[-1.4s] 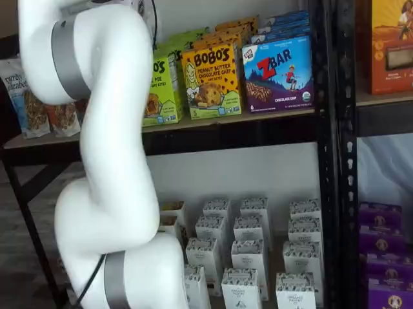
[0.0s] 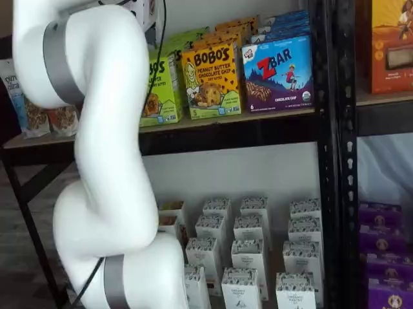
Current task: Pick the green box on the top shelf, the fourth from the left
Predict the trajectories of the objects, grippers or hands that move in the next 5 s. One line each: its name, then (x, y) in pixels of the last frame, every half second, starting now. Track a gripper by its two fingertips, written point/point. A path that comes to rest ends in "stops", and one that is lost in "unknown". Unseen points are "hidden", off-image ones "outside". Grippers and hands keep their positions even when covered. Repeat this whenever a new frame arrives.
black-fingered robot gripper: (138, 70)/(145, 67) (143, 72)/(149, 69) (149, 74)/(154, 71) (152, 76)/(157, 73) (152, 78)/(157, 75) (152, 80)/(157, 76) (154, 81)/(158, 78) (157, 81)/(159, 78) (158, 81)/(160, 79) (155, 77)/(157, 75) (150, 74)/(153, 72)

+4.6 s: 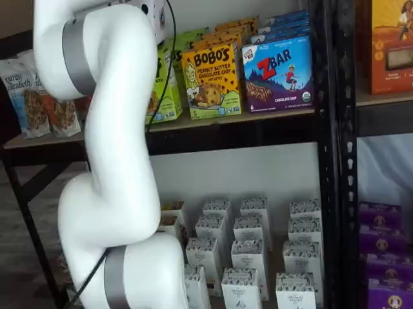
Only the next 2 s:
green Bobo's apple pie box: (152, 87) (147, 84) (143, 82) (145, 86) (149, 93)
black-fingered robot gripper: (154, 77)/(157, 75) (149, 73)/(152, 71) (144, 70)/(147, 68) (146, 74)/(150, 72) (150, 81)/(154, 79)

